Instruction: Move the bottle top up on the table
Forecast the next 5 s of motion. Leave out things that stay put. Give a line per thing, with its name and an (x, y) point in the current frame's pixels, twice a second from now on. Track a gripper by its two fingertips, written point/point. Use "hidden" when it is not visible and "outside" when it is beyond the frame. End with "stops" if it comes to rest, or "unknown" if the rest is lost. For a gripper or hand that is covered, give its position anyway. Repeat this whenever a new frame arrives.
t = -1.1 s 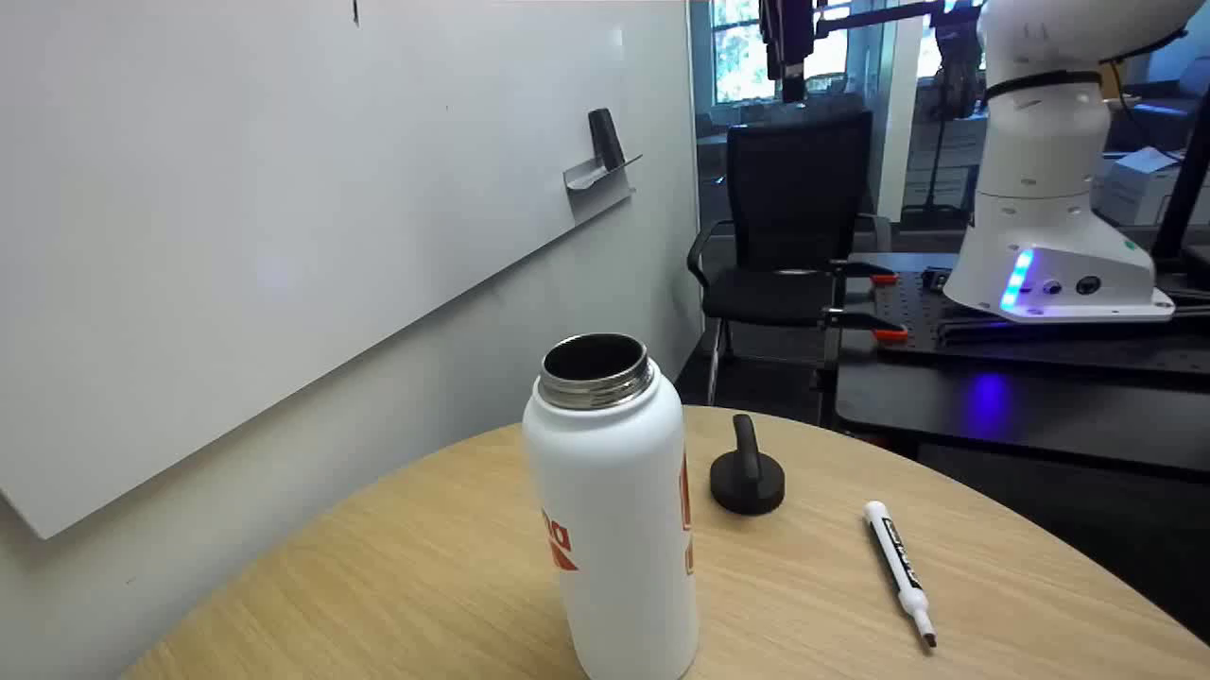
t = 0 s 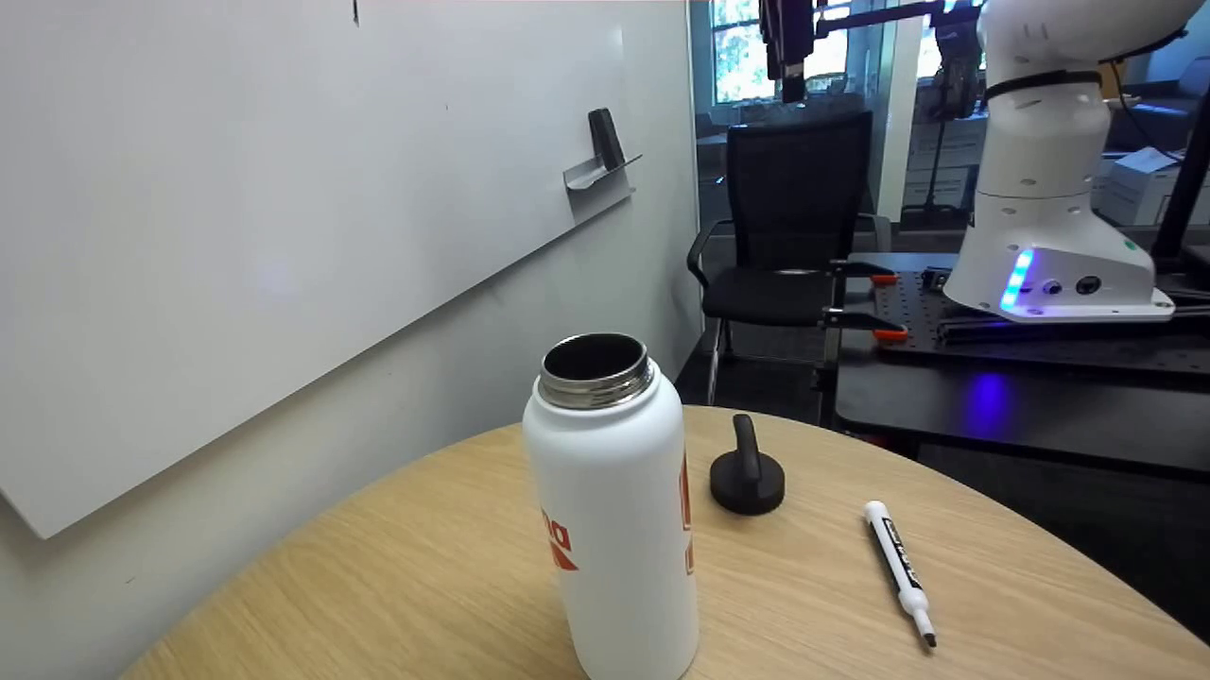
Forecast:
black bottle cap with handle: (747, 472) (747, 472) (747, 472) (747, 472) (747, 472) (747, 472) (747, 472) (747, 472) (747, 472) (754, 471) (696, 425)
gripper: (775, 81)/(791, 101) (758, 102)/(797, 122) (731, 151)/(801, 171) (721, 162)/(798, 188) (699, 283)/(796, 310) (723, 392)/(831, 399) (720, 399)/(826, 405) (714, 414)/(813, 417) (729, 447)/(791, 447) (747, 458)/(768, 458) (683, 410)/(704, 411)

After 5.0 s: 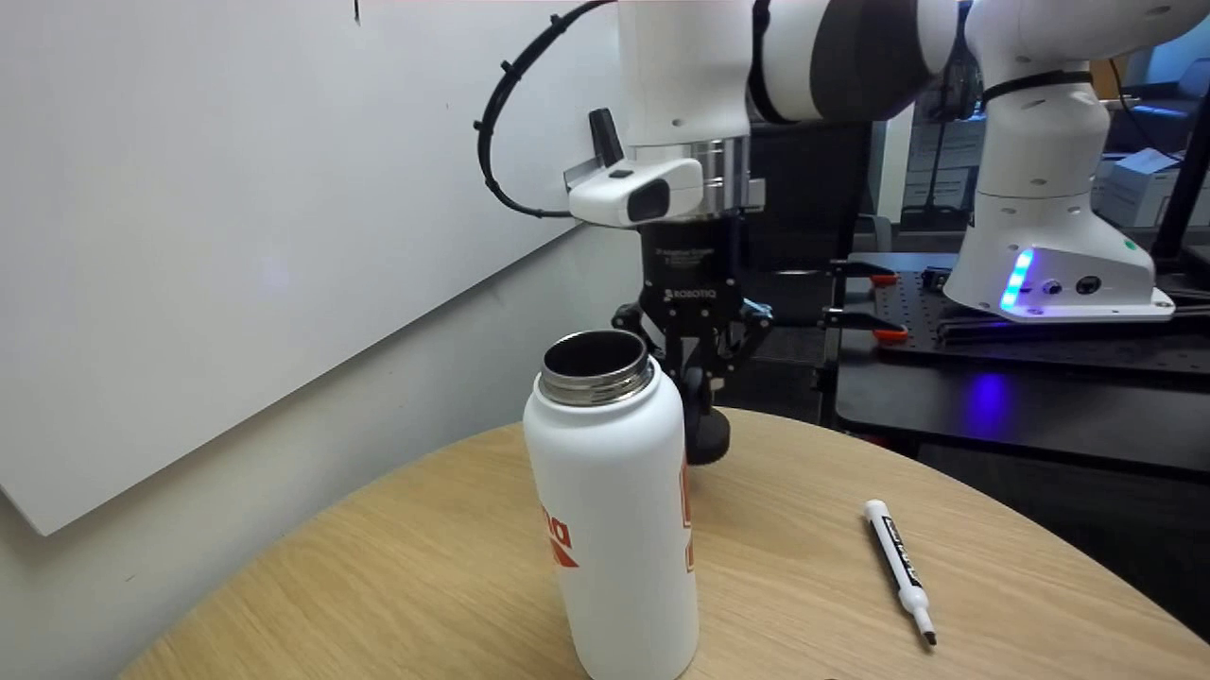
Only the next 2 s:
black bottle cap with handle: (696, 425) hidden hidden (548, 447) (546, 459)
gripper: (683, 410)/(704, 411) (573, 362)/(591, 365) (543, 401)/(560, 405) (530, 427)/(554, 432) (505, 400)/(572, 417)

